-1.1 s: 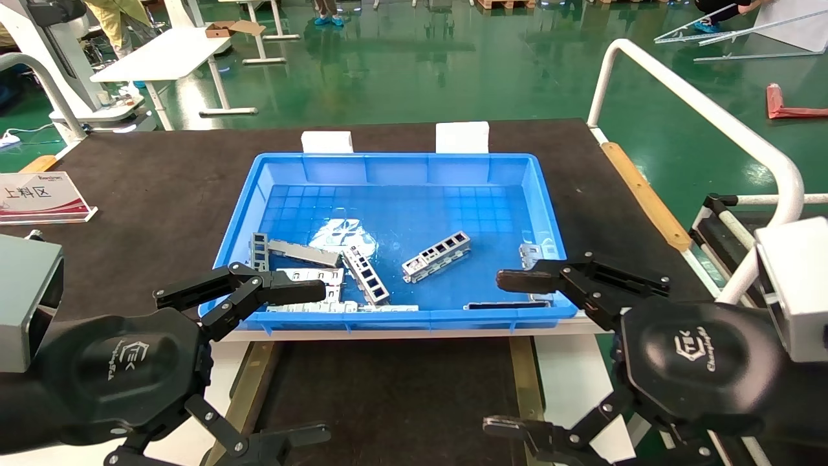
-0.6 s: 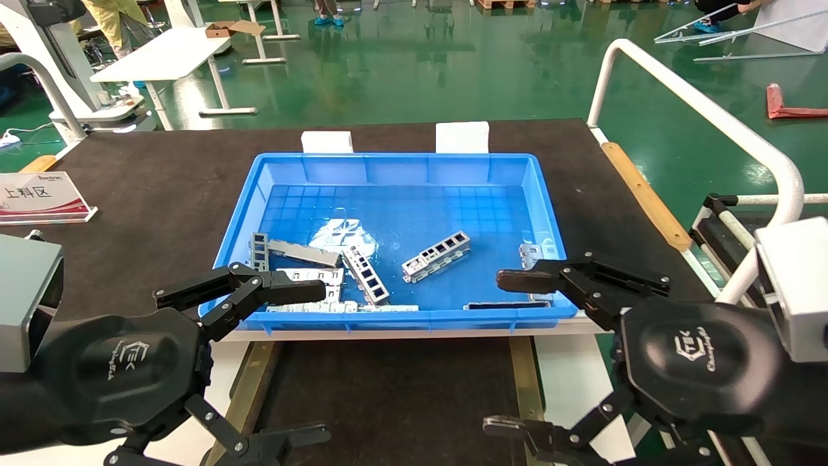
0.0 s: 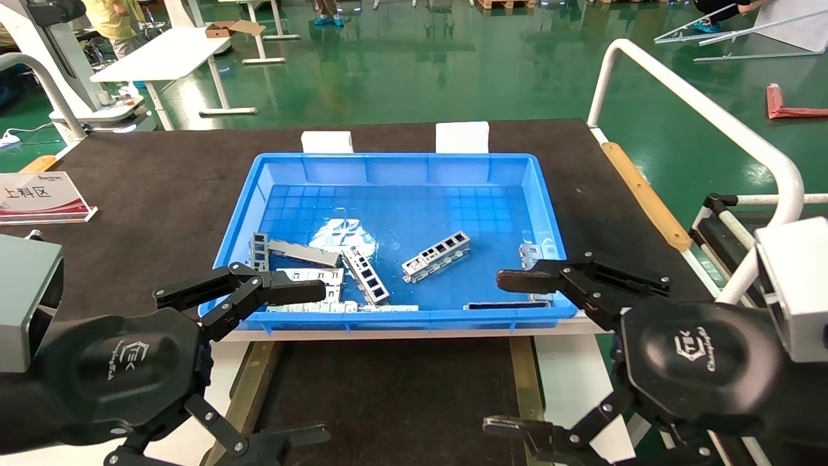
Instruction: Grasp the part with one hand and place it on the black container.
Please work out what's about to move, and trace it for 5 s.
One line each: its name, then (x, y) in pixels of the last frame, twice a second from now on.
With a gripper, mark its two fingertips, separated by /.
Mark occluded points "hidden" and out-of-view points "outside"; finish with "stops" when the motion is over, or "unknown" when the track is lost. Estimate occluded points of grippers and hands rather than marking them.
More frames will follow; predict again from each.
gray slotted metal part: (436, 256) (436, 256) (436, 256) (436, 256) (436, 256) (436, 256) (436, 256) (436, 256) (437, 256) (444, 225) (468, 230)
robot's left gripper: (308, 423)/(308, 306) (328, 410)/(323, 303) (390, 345)/(371, 269) (430, 279)/(404, 228) (448, 262)/(419, 222) (439, 269)/(410, 232) (433, 273)/(403, 239) (433, 274)/(409, 246) (435, 264)/(421, 250) (440, 237)/(433, 230) (456, 230)/(450, 221)
robot's right gripper: (497, 426)/(497, 278) (497, 426)/(497, 278) (497, 426)/(497, 278) (497, 426)/(497, 278) (497, 426)/(497, 278) (497, 426)/(497, 278) (495, 425)/(496, 279) (485, 407)/(486, 290) (471, 373)/(473, 314) (468, 349)/(469, 334) (468, 345)/(468, 338)

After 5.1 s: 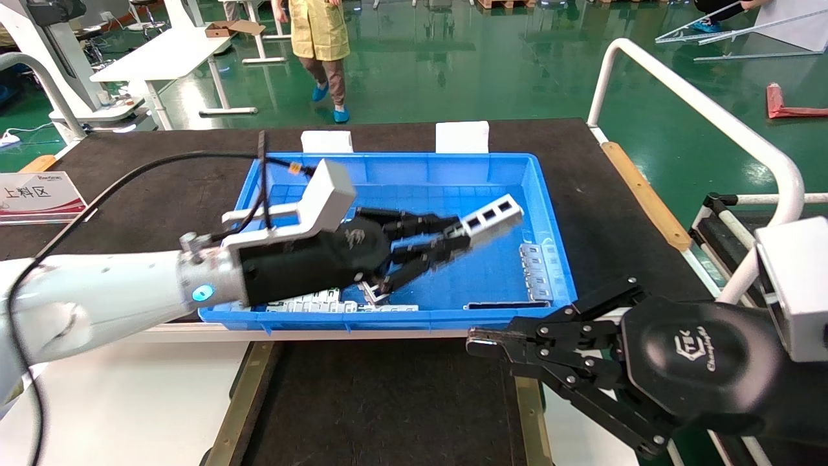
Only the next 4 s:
gray slotted metal part: (474, 233) (449, 374) (414, 421) (404, 401) (403, 391) (400, 388) (403, 391) stops
robot's left gripper: (455, 244)/(449, 234) (430, 369)/(425, 356) (404, 421)/(397, 412) (400, 403)/(391, 400) (399, 390)/(391, 390) (395, 391)/(388, 392) (400, 392)/(389, 393) (408, 389)/(385, 386) (414, 423)/(379, 399)
robot's right gripper: (468, 345)/(468, 338) (468, 345)/(468, 338) (468, 345)/(468, 338) (468, 345)/(468, 338) (468, 345)/(468, 338) (468, 345)/(468, 338) (468, 351)/(469, 333) (472, 377)/(474, 311) (487, 411)/(488, 287)

